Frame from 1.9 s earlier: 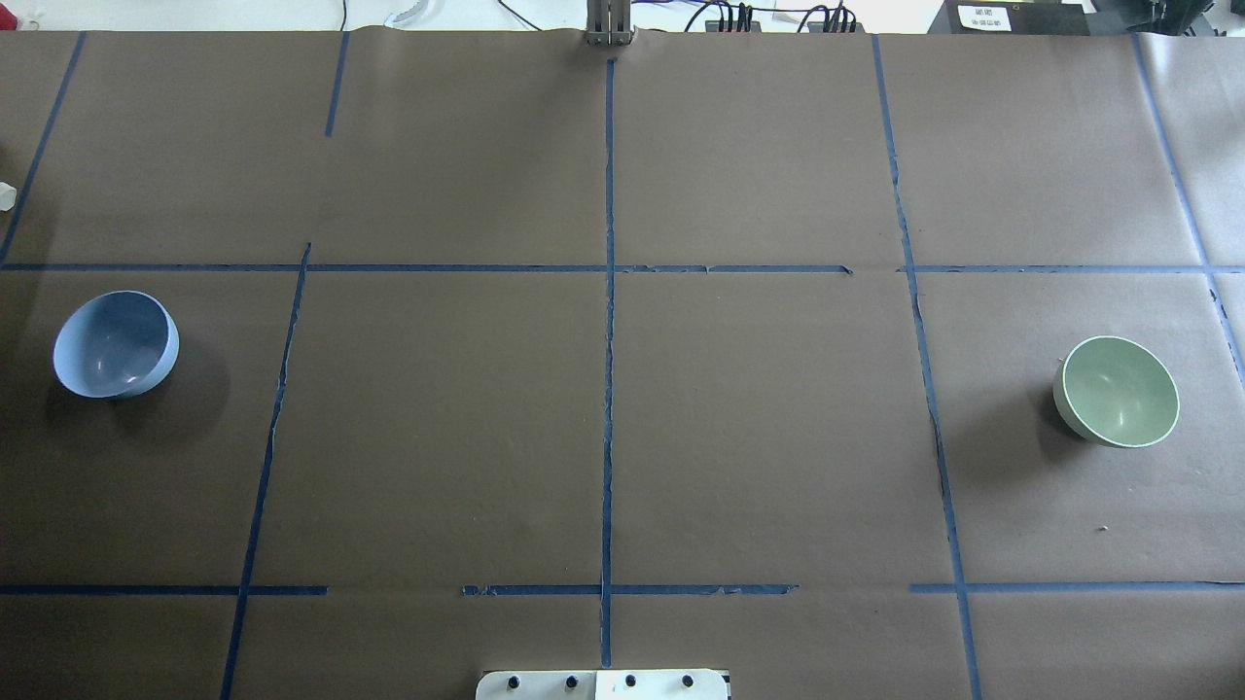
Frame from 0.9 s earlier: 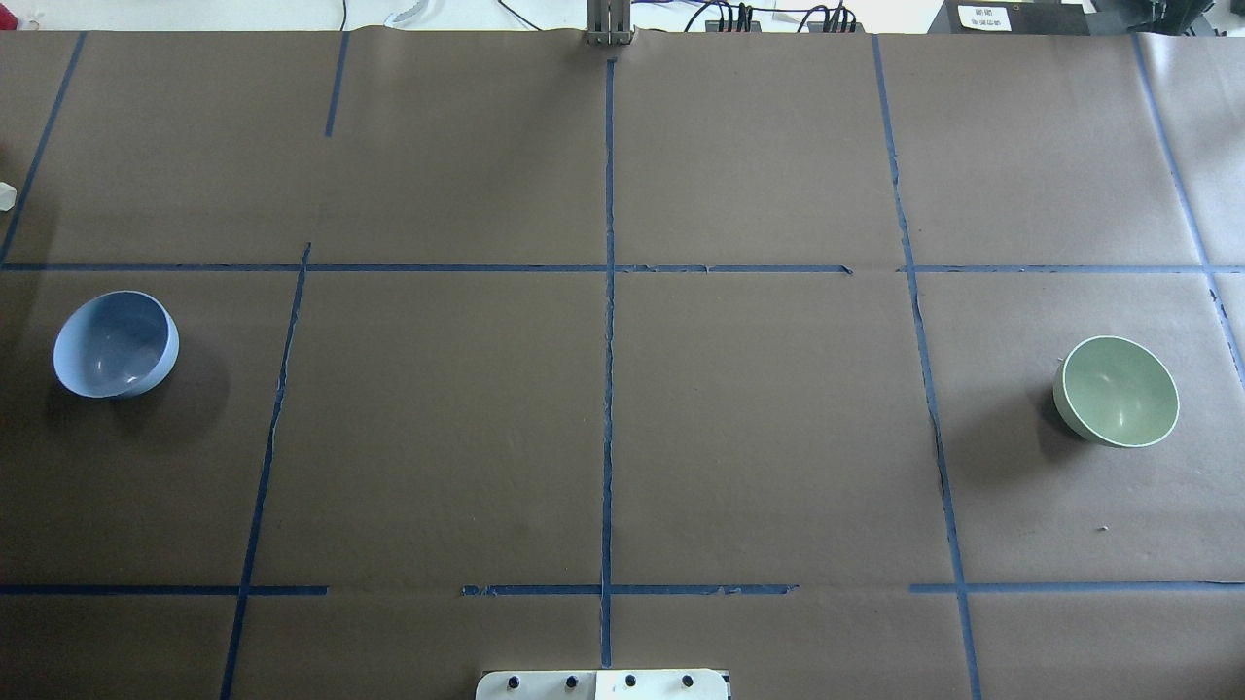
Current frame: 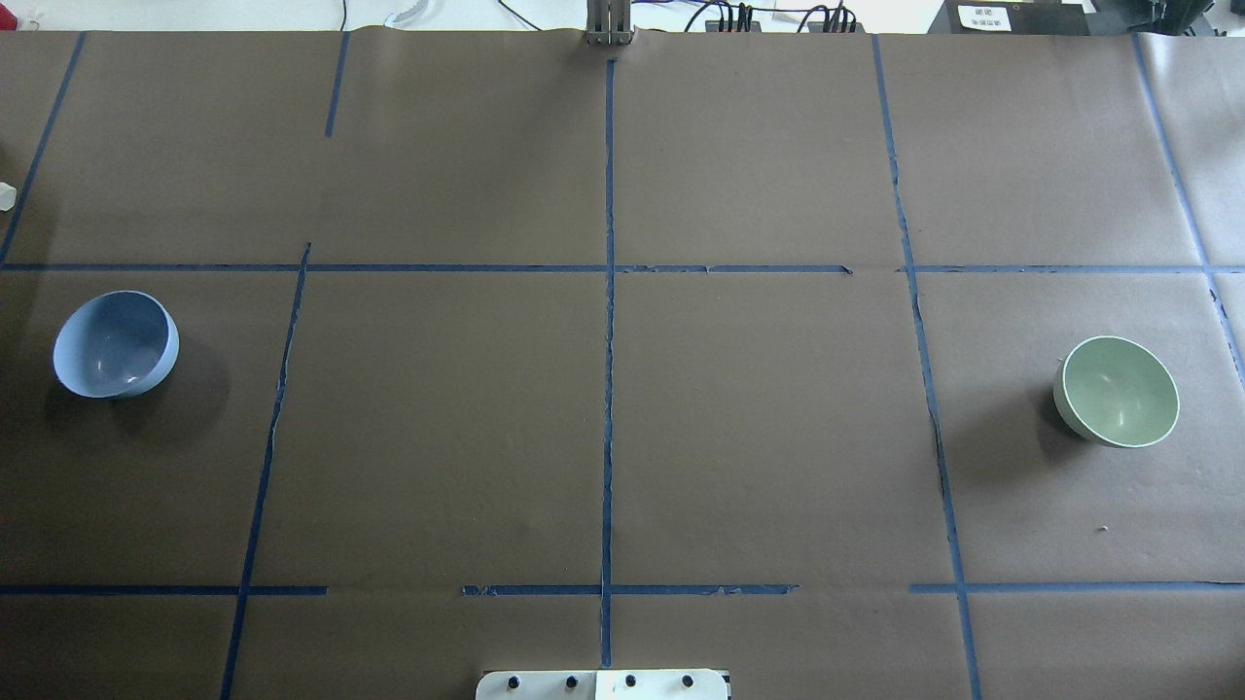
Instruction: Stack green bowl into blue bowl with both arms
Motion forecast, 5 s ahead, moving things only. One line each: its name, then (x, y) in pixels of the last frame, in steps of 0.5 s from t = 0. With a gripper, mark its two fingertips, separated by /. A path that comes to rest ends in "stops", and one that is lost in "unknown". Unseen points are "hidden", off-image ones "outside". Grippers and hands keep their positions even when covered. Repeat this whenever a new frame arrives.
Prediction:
blue bowl: (117, 344) (117, 344) (117, 344) (117, 344) (120, 343) (174, 333) (304, 310) (435, 287) (539, 288) (598, 329) (606, 349)
robot's left gripper: outside outside outside/(20, 336) (19, 360)/(84, 347) (44, 359)/(95, 349) (75, 352)/(79, 352) (105, 302)/(109, 301) (362, 293)/(365, 292) (488, 314)/(491, 312) (545, 356)/(548, 354) (552, 372)/(559, 369)
robot's right gripper: outside outside outside outside outside outside outside outside (1231, 293)/outside (1188, 304)/outside (1181, 307)/outside

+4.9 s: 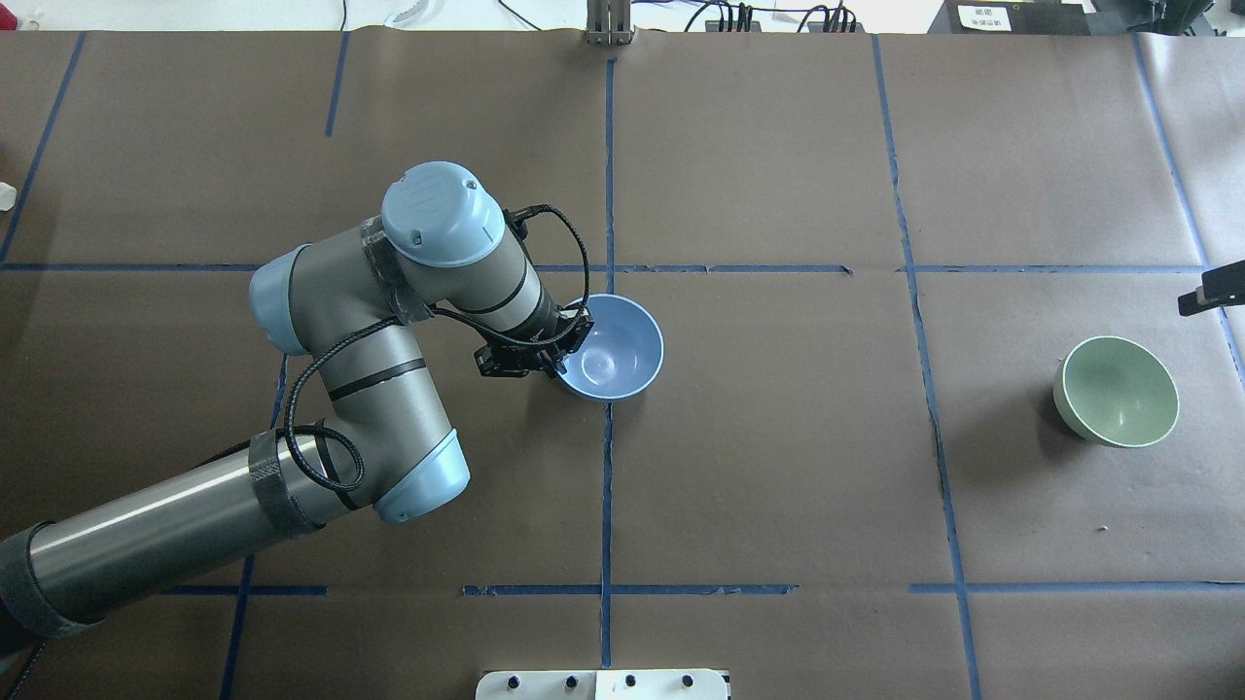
green bowl: (1117, 391) (1117, 391) (1117, 391) (1117, 391) (1117, 391) (1092, 363) (1051, 323) (890, 322) (723, 322) (618, 326) (585, 333)
robot's left gripper: (554, 371)/(558, 369) (509, 359)/(567, 331) (423, 277)/(494, 231) (391, 255)/(463, 206) (365, 249)/(437, 200) (347, 249)/(421, 205) (211, 240)/(294, 221) (80, 231)/(166, 229) (49, 241)/(135, 241) outside/(67, 260) outside
robot's right gripper: (1182, 307)/outside (1177, 312)/(1243, 326) (1144, 342)/(1208, 352) (1125, 369)/(1184, 382) (1125, 373)/(1160, 382) (1127, 370)/(1130, 371) (1084, 337)/(1086, 338) (975, 299)/(978, 300) (769, 316)/(772, 316) (658, 338)/(662, 338) (639, 343)/(642, 344)

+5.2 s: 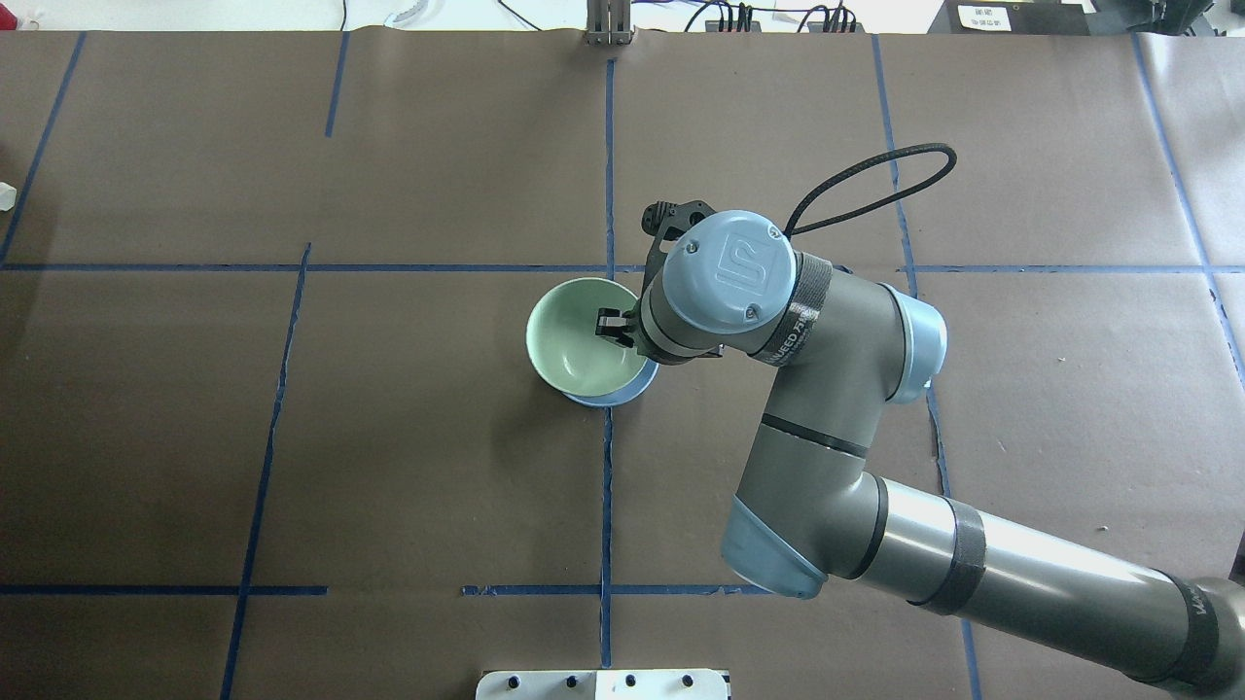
robot's right gripper: (643, 345)/(647, 346) (650, 345)/(654, 345) (647, 342)/(656, 343) (626, 334)/(681, 344) (639, 311)/(715, 325) (780, 261)/(864, 262) (1004, 238)/(1088, 223) (1228, 238)/outside outside outside outside

